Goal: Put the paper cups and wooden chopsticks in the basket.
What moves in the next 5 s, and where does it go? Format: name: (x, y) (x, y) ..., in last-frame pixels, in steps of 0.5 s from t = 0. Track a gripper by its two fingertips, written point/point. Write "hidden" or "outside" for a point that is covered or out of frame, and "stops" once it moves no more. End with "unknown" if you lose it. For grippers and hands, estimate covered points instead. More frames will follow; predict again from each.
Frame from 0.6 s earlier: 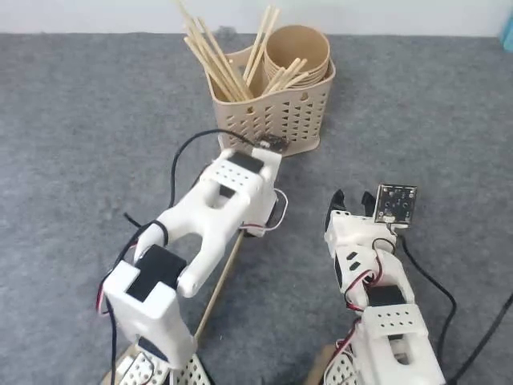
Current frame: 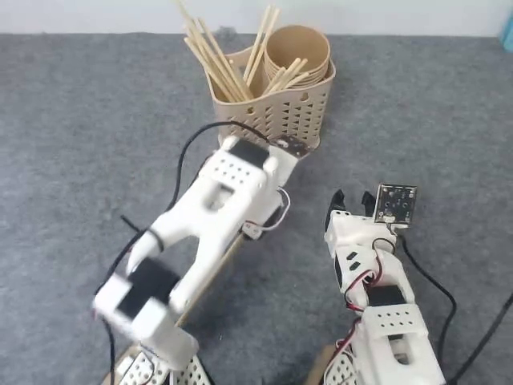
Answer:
wooden chopstick: (215, 273) (221, 169) (226, 87) (225, 92) (223, 96) stops
left gripper: (238, 229)/(247, 233) (227, 133)/(239, 134) (214, 52)/(233, 51) (195, 30)/(234, 30) (177, 9)/(234, 9) (138, 11)/(215, 12) (130, 111)/(186, 109) (150, 171)/(169, 169) (158, 205)/(163, 203) (168, 228)/(175, 226) (176, 242)/(182, 240)
right gripper: (340, 190)/(366, 192) (340, 190)/(366, 192) (340, 190)/(366, 192) (340, 190)/(366, 192) (340, 190)/(366, 192) (340, 190)/(366, 192) (340, 194)/(365, 195) (343, 214)/(356, 214) (347, 218)/(354, 218) (352, 244)/(358, 243) (353, 265)/(359, 263)

